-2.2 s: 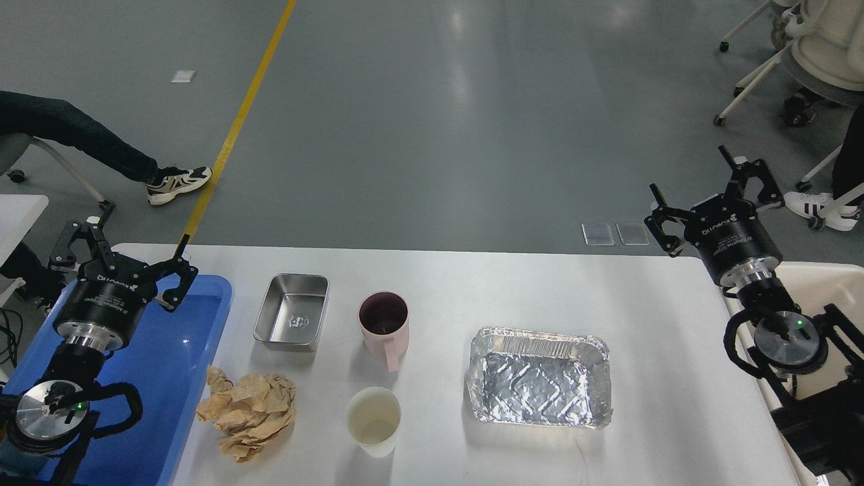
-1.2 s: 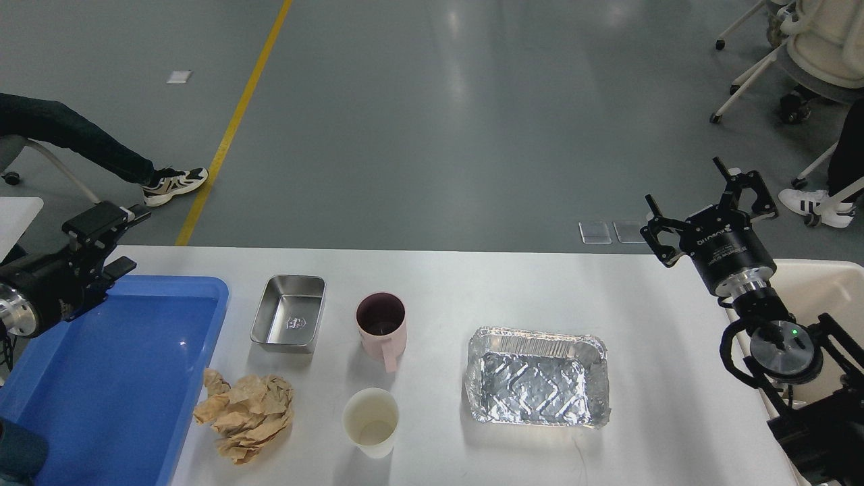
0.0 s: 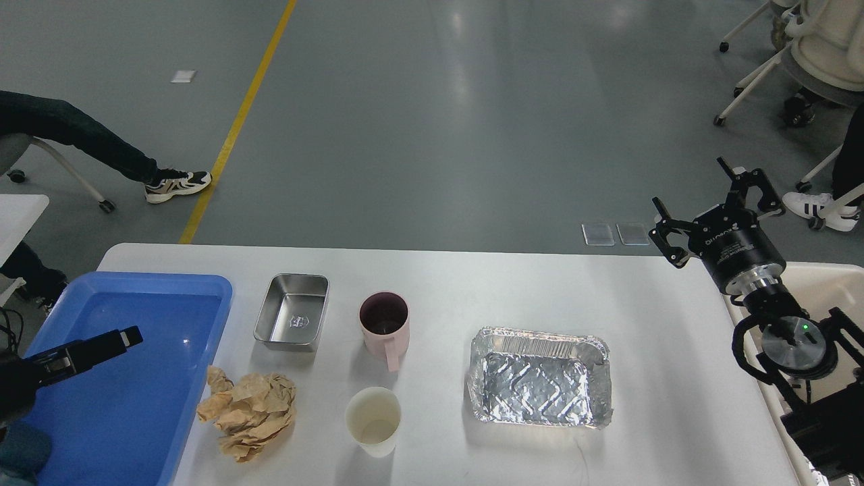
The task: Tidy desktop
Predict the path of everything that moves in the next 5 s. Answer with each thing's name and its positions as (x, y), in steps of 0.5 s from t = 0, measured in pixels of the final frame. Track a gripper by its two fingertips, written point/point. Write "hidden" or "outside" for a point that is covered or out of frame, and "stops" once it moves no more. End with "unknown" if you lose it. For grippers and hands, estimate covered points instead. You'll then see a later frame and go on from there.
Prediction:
pink mug: (385, 328) (385, 328) (385, 328) (385, 328) (385, 328) (374, 310) (344, 249) (314, 188) (140, 269) (83, 366) (113, 422)
robot's left gripper: (139, 330)/(87, 349) (168, 294)/(124, 316) (291, 275)/(251, 289) (356, 288)/(319, 291) (372, 310)/(346, 308) (358, 308)/(358, 308) (377, 269)/(377, 269) (278, 160)/(278, 160) (35, 228)/(35, 228) (43, 365)/(43, 365) (101, 407)/(46, 414)

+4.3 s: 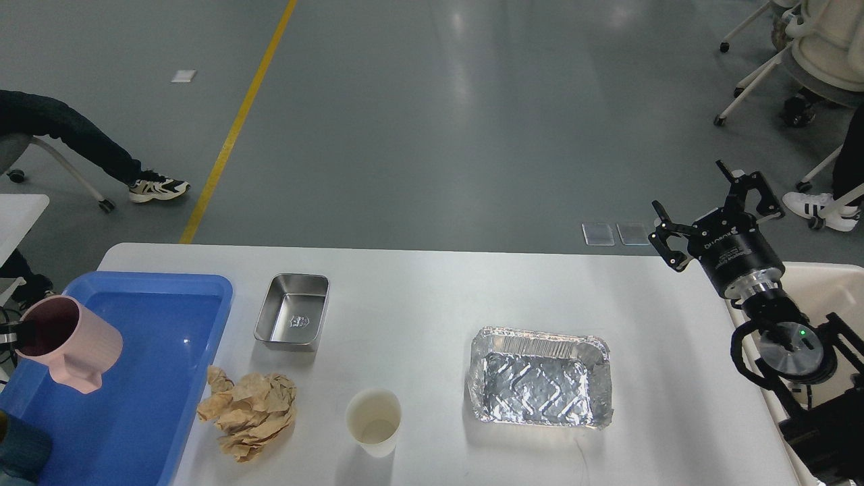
pink mug: (72, 342) (105, 410) (124, 421) stops
small steel tray: (293, 311) (293, 311) (293, 311) (293, 311) (293, 311) (293, 311) (293, 311) (293, 311) (293, 311) (293, 293) (289, 266)
robot's left gripper: (28, 322)/(28, 322) (67, 406)/(62, 406) (101, 408)/(43, 416) (88, 340)/(29, 344) (106, 268)/(51, 265) (131, 276)/(79, 274) (250, 272)/(207, 276) (278, 296)/(235, 300) (277, 312)/(245, 314) (258, 320)/(258, 320) (263, 275)/(263, 275)
robot's right gripper: (715, 158)/(657, 195) (714, 160)/(657, 197) (714, 158)/(656, 195) (712, 155)/(655, 193) (716, 154)/(658, 192) (718, 155)/(660, 193) (727, 156)/(669, 194) (737, 158)/(679, 197) (739, 158)/(680, 196) (743, 156)/(683, 194) (743, 150)/(683, 188)

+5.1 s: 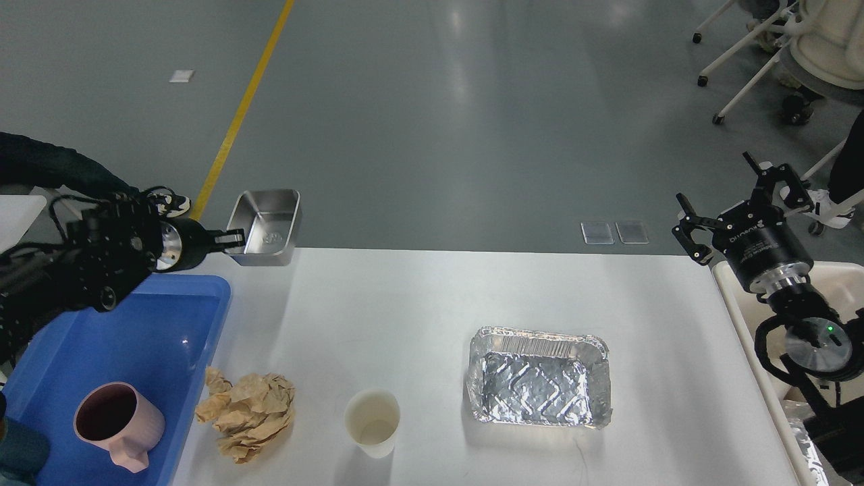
small steel tray: (263, 227) (141, 184) (59, 253) (105, 309) (153, 330) stops
robot's left gripper: (242, 244)/(242, 244) (104, 186)/(104, 186) outside (77, 321)/(77, 321) (137, 328)/(89, 341) (101, 192)/(81, 235) (187, 180)/(201, 231) (124, 224)/(184, 256) (132, 244)/(191, 274) (132, 248)/(190, 278) (136, 254)/(193, 285)
robot's right gripper: (742, 149)/(682, 187) (742, 149)/(682, 188) (731, 153)/(672, 191) (732, 158)/(675, 197) (737, 160)/(678, 198) (730, 157)/(672, 196) (700, 168)/(660, 214) (706, 204)/(719, 245) (749, 307)/(803, 314) (767, 361)/(824, 341) (695, 373)/(742, 349)

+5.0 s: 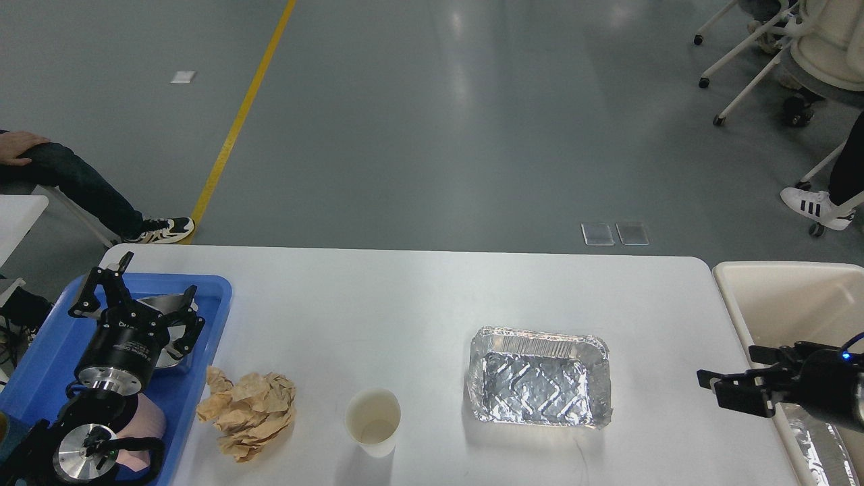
aluminium foil tray: (540, 378) (540, 378) (540, 378) (540, 378) (540, 378) (538, 391) (567, 361) (611, 297) (523, 277) (491, 277) (486, 279)
robot's left gripper: (136, 255)/(193, 285) (151, 264)/(203, 296) (157, 268)/(209, 300) (157, 271)/(208, 304) (172, 273)/(221, 306) (172, 273)/(221, 307) (172, 272)/(221, 306) (170, 272)/(218, 305) (164, 272)/(212, 307) (153, 271)/(199, 308) (166, 240)/(173, 291)
robot's right gripper: (694, 373)/(742, 349) (629, 372)/(672, 376) (600, 386)/(643, 393) (578, 391)/(620, 398) (580, 402)/(600, 404) (581, 410)/(581, 410) (618, 378)/(618, 378) (675, 312)/(675, 312) (580, 288)/(580, 288) (547, 297)/(547, 297) (543, 294)/(543, 294)

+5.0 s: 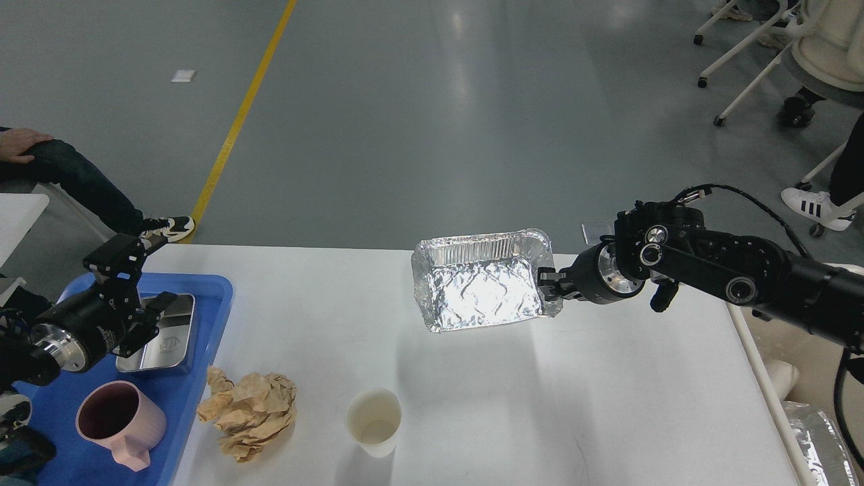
aluminium foil tray: (486, 279) (485, 278) (487, 279) (485, 279) (487, 277) (485, 278) (483, 278) (478, 278) (472, 279) (466, 277) (463, 274)
white paper cup: (374, 421) (374, 421) (374, 421) (374, 421) (374, 421) (374, 421) (374, 421) (382, 417) (370, 367) (389, 289) (441, 240)
robot's left gripper: (165, 240)/(173, 291) (162, 296)/(124, 324) (162, 299)/(118, 318) (264, 294)/(231, 307) (318, 359)/(281, 353) (357, 400)/(323, 386) (360, 401)/(357, 400) (369, 396)/(369, 396) (366, 349)/(366, 349) (366, 253)/(366, 253) (431, 218)/(431, 218)
robot's right gripper: (544, 294)/(544, 294) (542, 294)/(542, 294) (545, 295)/(545, 295) (541, 295)/(541, 295) (545, 293)/(545, 293) (542, 294)/(542, 294) (540, 294)/(540, 294) (535, 294)/(535, 294) (530, 295)/(530, 295) (528, 295)/(528, 295) (521, 288)/(521, 288)

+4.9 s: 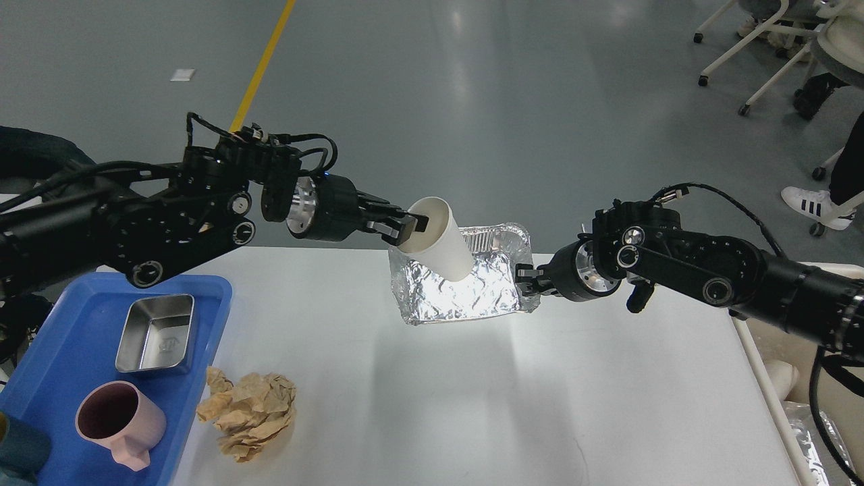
aluminium foil tray: (463, 274) (462, 274) (458, 286) (458, 288) (457, 288) (455, 288) (456, 288) (459, 288) (459, 287) (458, 293) (463, 293)
white paper cup: (436, 239) (477, 249) (484, 252) (484, 274) (484, 274) (490, 273) (492, 277) (492, 278) (488, 280) (484, 289) (489, 288)
robot's left gripper: (421, 221)/(421, 221) (466, 229)/(466, 229) (473, 231)/(473, 231) (488, 258)/(461, 234) (492, 253)/(461, 227) (503, 231)/(469, 208) (510, 223)/(469, 200) (392, 188)/(351, 169) (220, 272)/(174, 259) (171, 327)/(122, 319) (246, 385)/(203, 376)
robot's right gripper: (522, 289)/(522, 289) (520, 288)/(520, 288) (515, 301)/(515, 301) (516, 304)/(516, 304) (515, 305)/(515, 305) (514, 304)/(514, 304) (513, 305)/(513, 305) (517, 305)/(517, 305) (517, 305)/(517, 305) (516, 311)/(516, 311) (525, 309)/(525, 309)

